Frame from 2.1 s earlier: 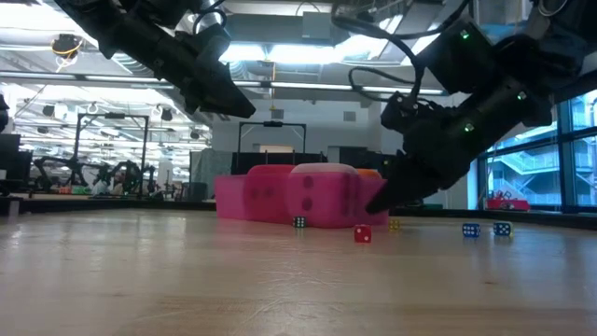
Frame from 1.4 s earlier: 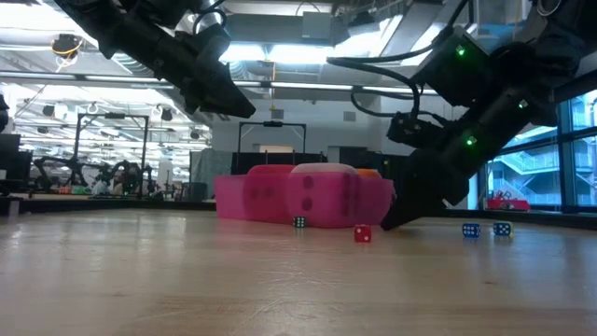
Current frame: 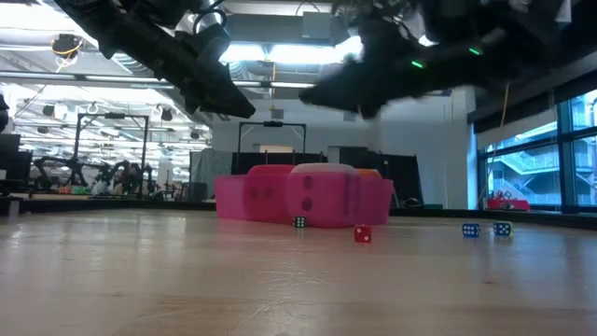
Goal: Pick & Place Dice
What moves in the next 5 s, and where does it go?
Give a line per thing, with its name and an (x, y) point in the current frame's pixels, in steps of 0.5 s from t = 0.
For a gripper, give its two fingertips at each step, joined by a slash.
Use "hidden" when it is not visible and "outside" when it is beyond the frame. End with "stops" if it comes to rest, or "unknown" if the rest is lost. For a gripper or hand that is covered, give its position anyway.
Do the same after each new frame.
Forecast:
robot's left gripper: (251, 112)/(254, 109) (237, 109)/(241, 108) (227, 114)/(230, 114) (227, 114)/(230, 114) (228, 114)/(230, 114) (229, 114)/(231, 114) (229, 114)/(231, 114) (233, 114)/(234, 114) (243, 109)/(244, 107) (278, 112)/(279, 109) (325, 145)/(325, 138)
robot's right gripper: (300, 99)/(302, 102) (265, 147)/(268, 147) (252, 172)/(257, 173) (252, 166)/(261, 169) (263, 171)/(272, 174) (264, 165)/(273, 171) (268, 162)/(276, 168) (312, 111)/(318, 117) (386, 107)/(385, 113) (437, 176)/(427, 179) (425, 164)/(415, 169)

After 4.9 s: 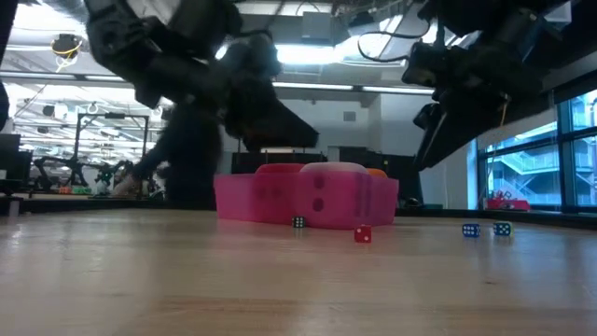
small dark green die: (299, 222) (299, 222) (299, 222) (296, 216) (292, 209) hidden hidden hidden (231, 213) stops
robot's left gripper: (316, 133)/(316, 127) (309, 201)/(313, 199) (306, 202)/(312, 200) (300, 227)/(305, 228) (295, 205)/(297, 204) (259, 132)/(262, 132) (247, 180)/(250, 180) (251, 183)/(257, 184) (256, 140)/(261, 140) stops
robot's right gripper: (426, 165)/(416, 169) (425, 164)/(415, 168) (424, 164)/(415, 168) (424, 164)/(414, 168) (424, 164)/(415, 168) (420, 161)/(411, 165) (418, 159)/(409, 164) (417, 159)/(408, 164) (428, 162)/(418, 167) (457, 211)/(444, 211) (472, 227)/(465, 225)

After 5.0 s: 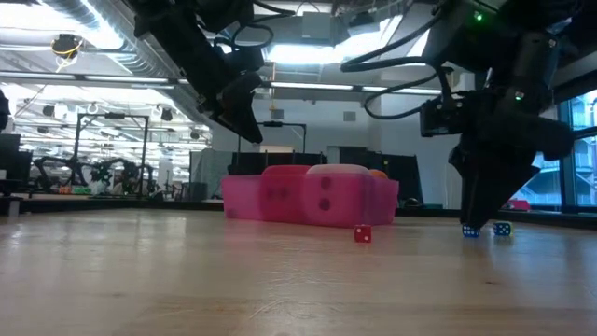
robot's left gripper: (256, 141)/(261, 141) (256, 141)/(261, 141) (256, 141)/(261, 141) (256, 141)/(261, 141) (244, 121)/(248, 121) (236, 110)/(241, 111) stops
robot's right gripper: (472, 227)/(465, 225) (479, 236)/(473, 233) (474, 239)/(469, 236) (465, 236)/(463, 235) (382, 181)/(381, 182) (303, 71)/(306, 71) (272, 142)/(275, 143) (270, 166)/(277, 166) (267, 170)/(276, 175) (276, 164)/(285, 171) (281, 165)/(288, 172)

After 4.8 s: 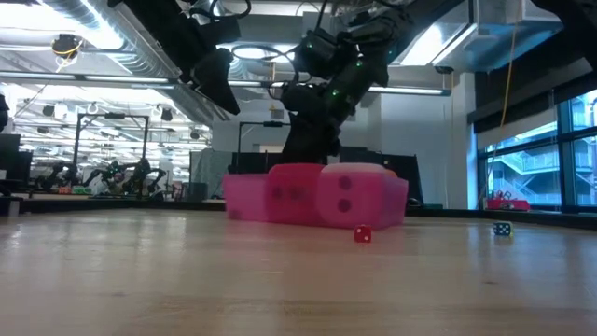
small red die: (363, 233) (363, 233) (363, 233) (363, 233) (363, 233) (363, 233) (363, 233) (363, 233) (363, 233) (364, 207) (303, 149)
robot's left gripper: (234, 113)/(239, 114) (234, 113)/(239, 114) (233, 115)/(237, 116) (240, 101)/(243, 100) (274, 117)/(276, 116) (362, 162)/(362, 157) (380, 191)/(381, 187) (372, 206)/(373, 204) (368, 212)/(369, 211) (369, 203)/(369, 202) (306, 125)/(308, 125)
robot's right gripper: (281, 167)/(288, 174) (289, 144)/(297, 153) (367, 144)/(370, 145) (489, 114)/(467, 119) (495, 167)/(478, 173) (507, 181)/(485, 184) (504, 179)/(483, 183) (504, 179)/(483, 182) (504, 179)/(483, 182) (504, 179)/(483, 182) (466, 161)/(449, 162)

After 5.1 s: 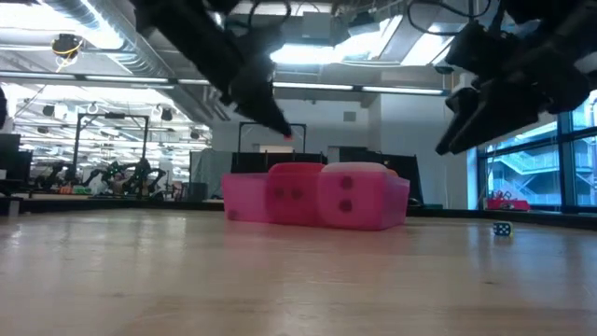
small blue die: (502, 229) (502, 229) (502, 229) (502, 229) (502, 229) (502, 229) (499, 229) (494, 229) (485, 229) stops
robot's left gripper: (289, 131)/(291, 131) (256, 179)/(259, 180) (263, 195)/(267, 196) (259, 190)/(266, 193) (264, 148)/(271, 148) (270, 134)/(275, 134) (270, 134)/(276, 133) (273, 131)/(278, 130) (273, 132)/(278, 130) (275, 130)/(280, 129) (254, 94)/(258, 93)
robot's right gripper: (453, 153)/(439, 153) (449, 148)/(435, 150) (426, 117)/(415, 124) (439, 148)/(434, 150) (494, 192)/(490, 192) (519, 234)/(508, 225) (505, 234)/(496, 224) (507, 233)/(501, 229) (504, 233)/(501, 232) (371, 84)/(366, 87) (296, 112)/(299, 114)

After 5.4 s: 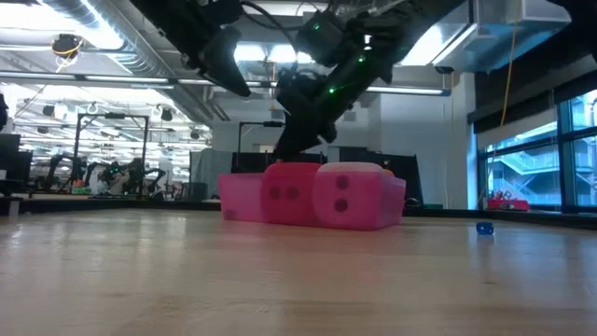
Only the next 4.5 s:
robot's left gripper: (246, 95)/(249, 95) (244, 96)/(247, 96) (244, 97)/(247, 96) (237, 100)/(240, 100) (240, 93)/(242, 93) (250, 82)/(253, 81) (249, 84)/(251, 83) stops
robot's right gripper: (272, 157)/(275, 157) (274, 166)/(281, 170) (284, 135)/(289, 139) (375, 99)/(371, 103) (473, 172)/(464, 176) (481, 208)/(473, 206) (486, 225)/(483, 224) (480, 229)/(479, 230) (480, 237)/(479, 237) (435, 210)/(435, 212)

